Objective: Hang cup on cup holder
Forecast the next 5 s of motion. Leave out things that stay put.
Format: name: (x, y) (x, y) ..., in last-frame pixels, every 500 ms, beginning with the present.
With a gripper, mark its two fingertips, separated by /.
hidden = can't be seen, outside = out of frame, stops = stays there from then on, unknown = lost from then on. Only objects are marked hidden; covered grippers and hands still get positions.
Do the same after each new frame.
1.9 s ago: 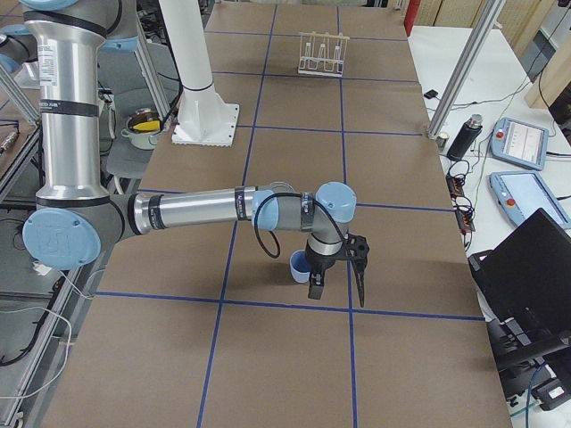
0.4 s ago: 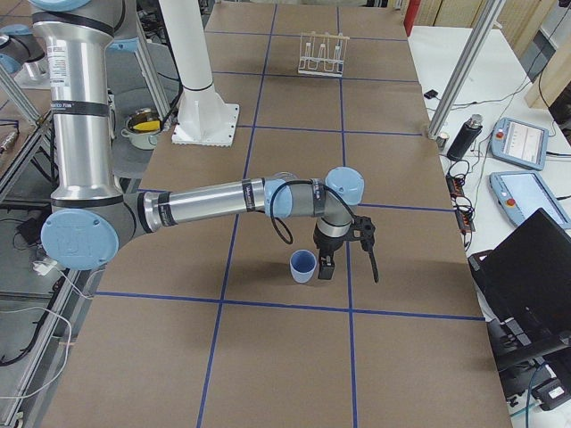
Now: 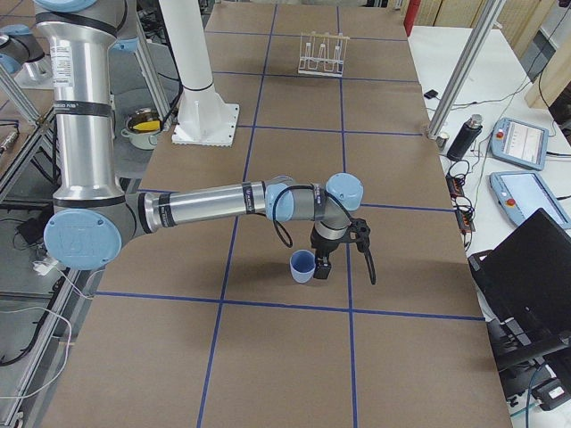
light blue cup: (302, 266) (302, 266) (303, 263) (304, 258) (305, 252) (317, 214) hidden hidden (305, 81) (298, 72) (289, 59)
robot's left gripper: outside outside outside outside outside outside outside outside/(328, 0) (327, 11)/(328, 5) (320, 23)/(324, 10) (309, 35)/(315, 17)
robot's right gripper: (314, 248)/(317, 275) (305, 256)/(308, 283) (300, 264)/(302, 290) (300, 270)/(301, 284) (303, 262)/(304, 264) (325, 210)/(325, 211) (339, 159)/(339, 160) (327, 120)/(327, 121) (309, 98)/(309, 99) (296, 85)/(296, 86) (287, 69)/(287, 70)

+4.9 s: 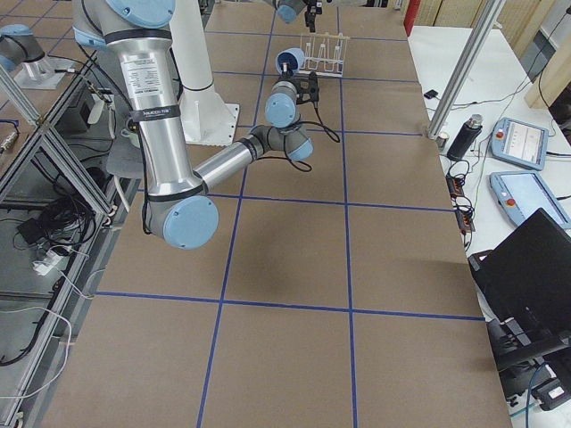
light blue cup: (290, 61) (286, 53) (283, 45) (281, 43) (279, 43) (279, 43) (278, 43) (277, 44) (277, 44) (285, 42) (304, 36)
robot's left gripper: (311, 32)/(317, 15) (301, 41)/(309, 20) (295, 43)/(303, 21) (287, 46)/(295, 24) (281, 49)/(289, 29) (278, 50)/(286, 30) (278, 50)/(285, 33) (278, 49)/(285, 32) (277, 48)/(283, 32) (286, 47)/(291, 32) (310, 37)/(312, 26)
robot's right gripper: (288, 73)/(289, 74) (285, 58)/(285, 60) (282, 56)/(282, 58) (280, 56)/(281, 57) (279, 56)/(279, 57) (277, 57)/(278, 58) (277, 57)/(277, 59) (275, 53)/(277, 66) (271, 54)/(276, 80) (286, 75)/(290, 101) (327, 109)/(331, 137)

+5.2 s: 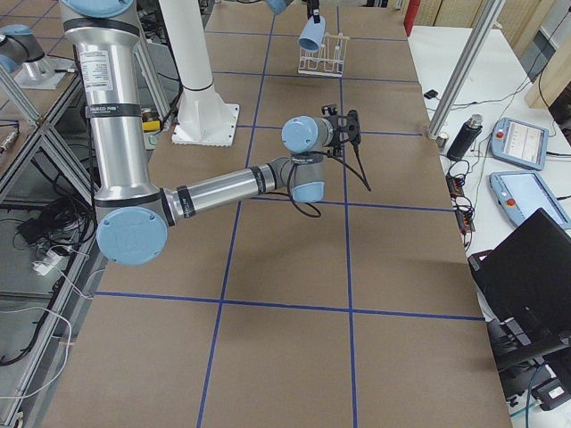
light blue cup: (311, 34) (322, 22) (329, 13) (334, 13) (342, 20) (346, 27) (345, 32) (343, 37) (342, 42) (338, 50) (335, 58)
robot's left gripper: (317, 32)/(318, 23) (330, 13)/(329, 9) outside/(333, 2) (338, 4)/(335, 10) (347, 12)/(345, 19) (351, 21)/(349, 28) (349, 25)/(347, 33) (345, 32)/(343, 40) (344, 35)/(342, 43) (344, 36)/(342, 46) (347, 27)/(345, 37)
robot's right gripper: (343, 121)/(346, 150) (387, 174)/(390, 202) (378, 219)/(389, 242) (347, 243)/(358, 268) (331, 248)/(338, 275) (329, 247)/(335, 273) stops

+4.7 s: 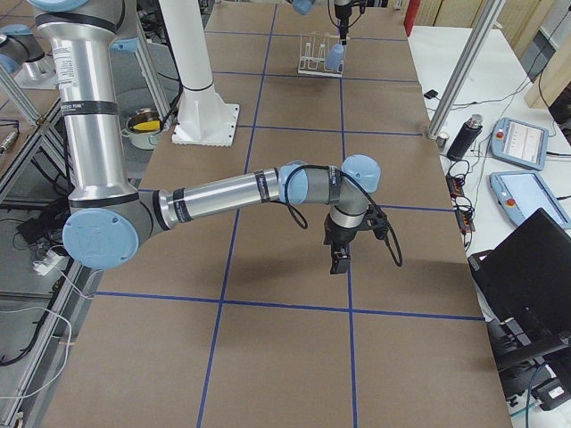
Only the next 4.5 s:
robot's left gripper: (345, 33)/(343, 44) (348, 18)/(346, 27) outside/(339, 6) outside outside outside outside outside stops
robot's right gripper: (326, 245)/(333, 272) (326, 243)/(333, 270) (324, 242)/(330, 270) (321, 251)/(325, 280) (315, 257)/(316, 288) (312, 260)/(312, 292) (314, 265)/(314, 297) stops

